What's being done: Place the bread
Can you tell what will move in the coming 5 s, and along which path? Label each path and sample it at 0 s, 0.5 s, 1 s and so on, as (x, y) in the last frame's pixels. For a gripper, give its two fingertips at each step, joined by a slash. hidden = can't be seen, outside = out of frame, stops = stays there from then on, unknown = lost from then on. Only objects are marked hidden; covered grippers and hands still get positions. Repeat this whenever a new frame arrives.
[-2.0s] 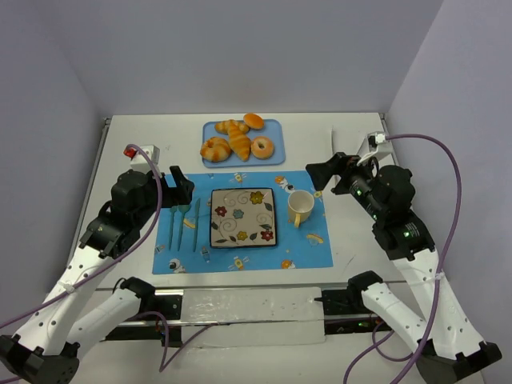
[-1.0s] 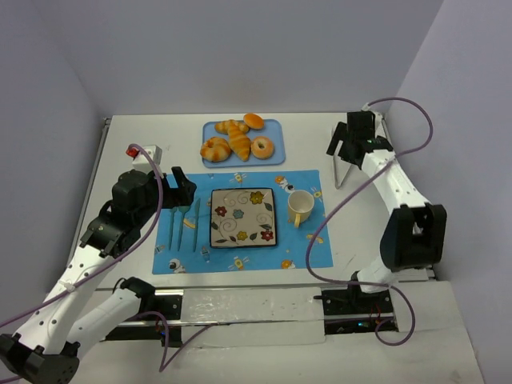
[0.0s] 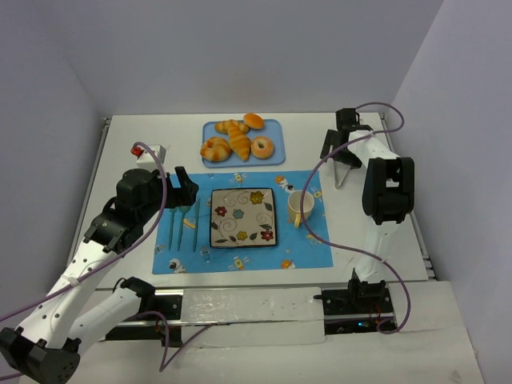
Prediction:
metal tongs: (345, 156) (345, 156) (345, 156) (344, 156) (343, 156) (345, 137) (324, 137) (288, 142) (265, 145) (248, 144) (244, 144)
robot's right gripper: (328, 161)/(352, 167) (333, 166)/(356, 173) (331, 165)/(353, 173) (335, 165)/(349, 170) (337, 167)/(345, 170) (336, 147)/(348, 151) (317, 142)/(330, 145) (283, 152)/(297, 152) (265, 160)/(279, 159) (246, 152)/(262, 150) (242, 152)/(259, 150)

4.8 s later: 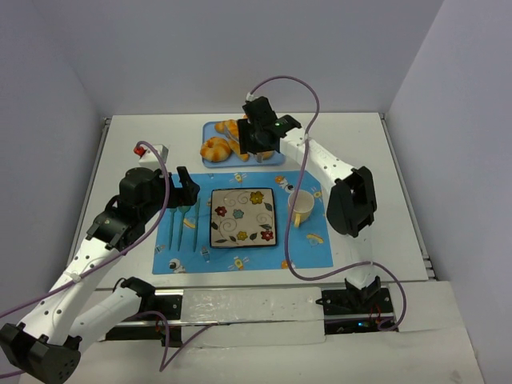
metal tongs: (244, 142) (245, 146) (246, 148) (249, 147) (254, 147) (250, 176) (254, 208) (257, 225) (256, 226) stops
large striped croissant: (239, 142) (239, 142) (239, 142) (240, 141) (243, 136) (233, 162) (234, 193) (238, 210) stops
robot's right gripper: (242, 150)/(259, 148) (243, 156)/(259, 154) (246, 156)/(256, 155) (249, 157)/(258, 156) (253, 150)/(263, 149) (252, 182)/(262, 179) (259, 228)/(268, 223) (259, 234)/(268, 229) (257, 236)/(269, 230) stops

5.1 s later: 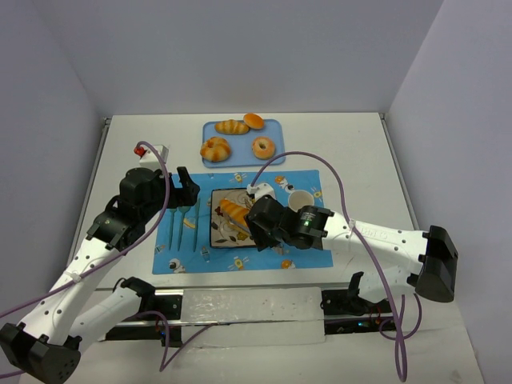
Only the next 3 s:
metal tongs: (252, 228) (254, 218) (305, 150) (345, 139) (347, 157) stops
robot's right gripper: (254, 239)/(270, 231) (254, 228)/(272, 220) (299, 159)/(317, 161) (337, 149)/(353, 155) (339, 167)/(355, 173) (336, 163)/(356, 171) (326, 134)/(351, 143)

